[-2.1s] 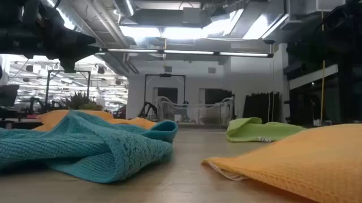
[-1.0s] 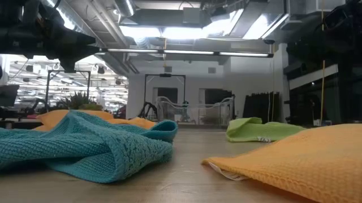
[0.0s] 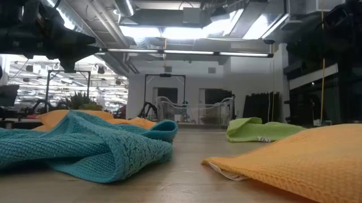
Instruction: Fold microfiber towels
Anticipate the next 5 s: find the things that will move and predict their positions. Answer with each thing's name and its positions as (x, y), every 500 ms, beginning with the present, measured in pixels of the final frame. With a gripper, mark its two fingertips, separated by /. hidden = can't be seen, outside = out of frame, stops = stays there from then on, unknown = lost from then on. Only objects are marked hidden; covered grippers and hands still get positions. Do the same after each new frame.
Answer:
green microfiber towel: (267, 131) (267, 131) (267, 131) (267, 131) (267, 131) (267, 131) (267, 131) (266, 131) (266, 131) (260, 125) (254, 119)
robot's left gripper: (99, 50)/(95, 42) (99, 50)/(95, 42) (99, 50)/(95, 42) (99, 49)/(95, 42) (99, 45)/(99, 37) (125, 30)/(123, 20) (198, 67)/(199, 64) (245, 130)/(250, 132) (232, 147)/(234, 149) (222, 112)/(222, 112) (228, 91)/(228, 91)
robot's right gripper: (301, 37)/(287, 48) (301, 28)/(287, 41) (302, 26)/(287, 40) (302, 26)/(287, 41) (284, 46)/(277, 60) (269, 59)/(265, 68) (280, 86)/(278, 91) (282, 87)/(279, 92) (285, 88)/(282, 93) (295, 109)/(287, 112) (278, 138)/(274, 134)

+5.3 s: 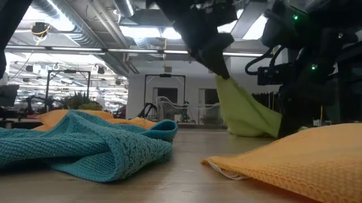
green microfiber towel: (250, 114) (243, 110) (236, 105) (230, 103) (229, 101) (230, 99) (230, 99) (230, 99) (230, 99) (228, 91) (218, 88)
robot's left gripper: (226, 75)/(226, 75) (217, 50)/(217, 50) (213, 39)/(213, 39) (209, 42)/(209, 42) (213, 36)/(213, 36) (214, 34)/(214, 34) (214, 34)/(214, 34) (215, 33)/(215, 33) (215, 33)/(215, 33) (216, 19)/(216, 19) (208, 5)/(208, 5)
robot's right gripper: (279, 143)/(278, 138) (278, 126)/(282, 120) (302, 106)/(303, 98) (275, 100)/(275, 97) (250, 91)/(254, 89) (257, 107)/(261, 104) (258, 107)/(260, 104) (258, 108)/(260, 104) (257, 107)/(260, 104) (251, 105)/(252, 103) (236, 94)/(237, 95)

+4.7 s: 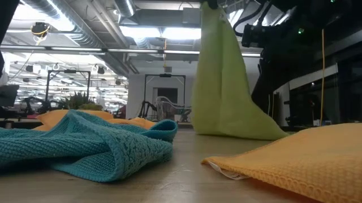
green microfiber towel: (227, 87) (214, 89) (210, 94) (206, 103) (206, 119) (206, 129) (204, 130) (207, 131) stops
robot's left gripper: (214, 7)/(214, 7) (206, 5)/(206, 5) (196, 17)/(196, 17) (187, 52)/(187, 52) (147, 110)/(147, 110) (137, 120)/(137, 120) stops
robot's right gripper: (251, 105)/(251, 103) (218, 77)/(221, 80) (209, 52)/(212, 58) (224, 83)/(226, 86) (198, 116)/(202, 114) (183, 133)/(191, 125) (198, 142)/(200, 136) (202, 141)/(202, 138) (204, 143)/(205, 140) (207, 137)/(208, 134) (208, 136)/(208, 134)

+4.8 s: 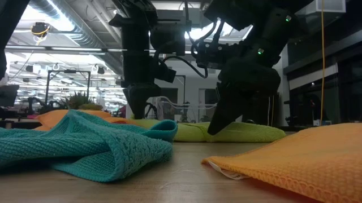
green microfiber towel: (209, 131) (209, 131) (213, 118) (215, 120) (218, 122) (216, 125) stops
robot's left gripper: (139, 120)/(139, 120) (139, 120)/(139, 120) (140, 119)/(140, 119) (142, 98)/(142, 98) (135, 105)/(135, 105) (136, 109)/(136, 109) stops
robot's right gripper: (209, 137)/(210, 135) (209, 134)/(209, 134) (213, 101)/(213, 101) (227, 86)/(227, 86) (223, 109)/(223, 108) (218, 99)/(217, 96) (247, 123)/(239, 114) (232, 119)/(226, 110) (231, 132)/(226, 121) (236, 139)/(231, 127) (232, 130)/(232, 129)

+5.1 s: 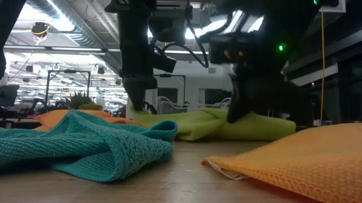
green microfiber towel: (215, 125) (218, 127) (218, 126) (222, 115) (212, 85) (215, 74) (223, 68) (226, 76) (226, 93) (225, 109) (222, 119)
robot's left gripper: (139, 109)/(139, 109) (140, 110)/(140, 110) (140, 110)/(140, 110) (142, 97)/(142, 97) (149, 35)/(149, 35) (180, 5)/(180, 5) (178, 22)/(178, 22) (170, 31)/(170, 31) (148, 66)/(148, 66) (150, 78)/(150, 78) (166, 97)/(166, 97)
robot's right gripper: (230, 124)/(229, 123) (235, 128)/(233, 123) (233, 127)/(233, 126) (228, 81)/(228, 80) (236, 13)/(236, 13) outside (268, 5)/(268, 5) (267, 25)/(267, 25) (287, 78)/(287, 78) (285, 84)/(285, 84) (275, 109)/(275, 109)

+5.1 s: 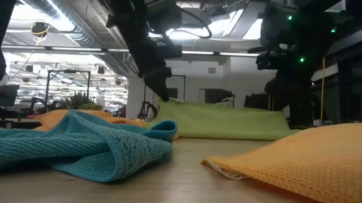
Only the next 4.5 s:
green microfiber towel: (222, 121) (221, 127) (217, 129) (214, 130) (215, 132) (215, 132) (217, 132) (219, 133) stops
robot's left gripper: (167, 100)/(167, 100) (174, 111)/(174, 111) (178, 99)/(180, 103) (166, 102)/(168, 107) (161, 94)/(165, 99) (158, 111)/(162, 116) (152, 130)/(156, 138) (167, 113)/(171, 120) (156, 101)/(159, 108) (146, 96)/(147, 104)
robot's right gripper: (275, 112)/(275, 112) (272, 116)/(274, 115) (270, 113)/(274, 107) (267, 108)/(272, 103) (251, 110)/(257, 107) (246, 126)/(253, 123) (269, 136)/(274, 130) (265, 126)/(270, 121) (280, 128)/(282, 122) (224, 119)/(226, 116)

